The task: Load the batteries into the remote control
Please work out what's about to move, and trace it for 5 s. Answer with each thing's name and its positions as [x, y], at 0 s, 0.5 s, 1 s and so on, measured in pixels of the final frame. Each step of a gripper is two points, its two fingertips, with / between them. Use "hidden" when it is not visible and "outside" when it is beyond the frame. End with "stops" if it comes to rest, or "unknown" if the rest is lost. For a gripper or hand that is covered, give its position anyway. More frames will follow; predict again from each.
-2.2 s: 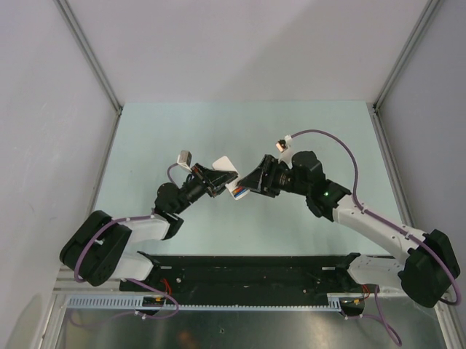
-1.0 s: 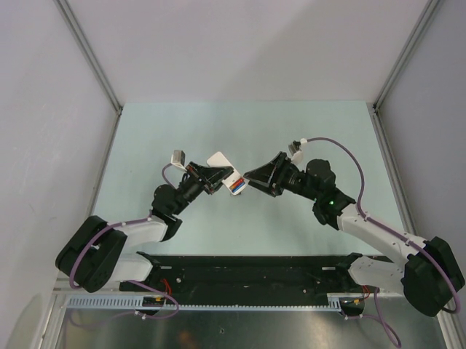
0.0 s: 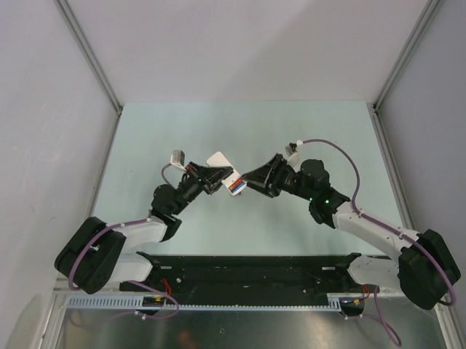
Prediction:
robot's right gripper: [242, 177]/[246, 183] [242, 178]/[247, 184] [243, 181]/[250, 185] [244, 183]/[253, 187] [246, 183]/[255, 187] [246, 180]/[255, 184] [238, 177]/[244, 182] [237, 178]/[241, 181] [235, 178]/[238, 180] [231, 180]/[233, 181] [232, 182]/[234, 183]

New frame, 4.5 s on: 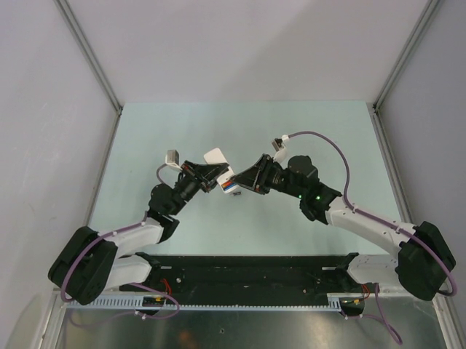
white remote control: [221, 171] [222, 172] [224, 175] [226, 177] [223, 186] [219, 197] [218, 198] stops
red and orange battery: [228, 183] [229, 185] [231, 188] [232, 190] [228, 199] [223, 210] [223, 212] stops
robot's left gripper: [228, 165]/[228, 163] [229, 167]/[229, 165] [233, 173]/[233, 171] [232, 172]/[232, 171] [228, 184]/[228, 183] [225, 193]/[225, 192] [224, 194]/[225, 193] stops
robot's right gripper: [231, 180]/[233, 181] [232, 182]/[235, 183] [237, 187]/[239, 188] [241, 182]/[249, 184] [275, 180]/[288, 182] [285, 191]/[302, 193] [289, 192]/[304, 192] [284, 188]/[302, 186] [284, 182]/[300, 178] [283, 183]/[297, 183] [274, 193]/[290, 194]

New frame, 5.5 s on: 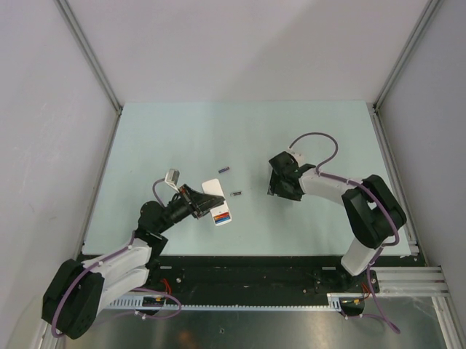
white remote control: [217, 202] [217, 202] [217, 202] [216, 202] [216, 203] [218, 200] [223, 189] [230, 182] [234, 180] stops
red and orange battery: [221, 216] [221, 216] [221, 216] [221, 216] [221, 217] [222, 213] [228, 201] hidden hidden hidden hidden
robot's left gripper: [223, 198]/[223, 197] [223, 198]/[223, 197] [223, 198]/[223, 197] [223, 198]/[223, 197] [222, 199]/[222, 198] [222, 199]/[223, 197] [228, 186]/[228, 184] [239, 178]/[240, 176] [242, 173]/[242, 172] [242, 176]/[243, 174] [243, 178]/[243, 176]
robot's right gripper: [273, 194]/[290, 197] [275, 191]/[290, 195] [274, 190]/[290, 195] [276, 189]/[290, 195] [277, 188]/[288, 192] [275, 201]/[287, 200] [266, 199]/[279, 196] [246, 196]/[259, 191] [241, 198]/[254, 193] stops

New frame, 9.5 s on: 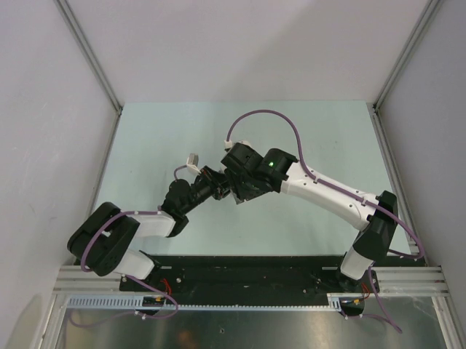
robot's right gripper: [239, 198]/[252, 193] [239, 198]/[252, 193] [239, 198]/[254, 192] [239, 195]/[255, 189] [236, 191]/[254, 184] [257, 179]/[275, 178] [257, 179]/[274, 184] [250, 186]/[260, 190] [246, 187]/[255, 191] [242, 190]/[250, 193] [242, 190]/[248, 194]

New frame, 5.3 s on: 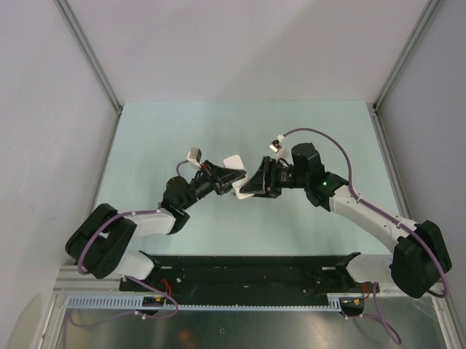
white remote control: [239, 177] [239, 177] [239, 178] [239, 178] [239, 178] [238, 176] [218, 178] [207, 184] [205, 186] stops
white battery cover: [245, 191] [245, 192] [245, 193] [244, 193] [244, 193] [247, 226] stops
red and orange battery: hidden hidden hidden hidden hidden [242, 189] [225, 189] [216, 193] [214, 196] stops
robot's left gripper: [246, 173]/[245, 171] [246, 174]/[246, 172] [246, 175]/[246, 173] [247, 175]/[247, 173] [247, 175]/[247, 173] [245, 172]/[244, 170] [223, 171]/[223, 169] [209, 177]/[209, 175] [210, 182]/[211, 180] stops
robot's right gripper: [241, 190]/[247, 193] [240, 191]/[244, 193] [240, 193]/[243, 195] [236, 194]/[240, 196] [235, 192]/[242, 197] [242, 185]/[249, 190] [249, 211]/[264, 213] [240, 218]/[259, 220] [239, 224]/[259, 225] [239, 226]/[257, 227] [237, 229]/[254, 230]

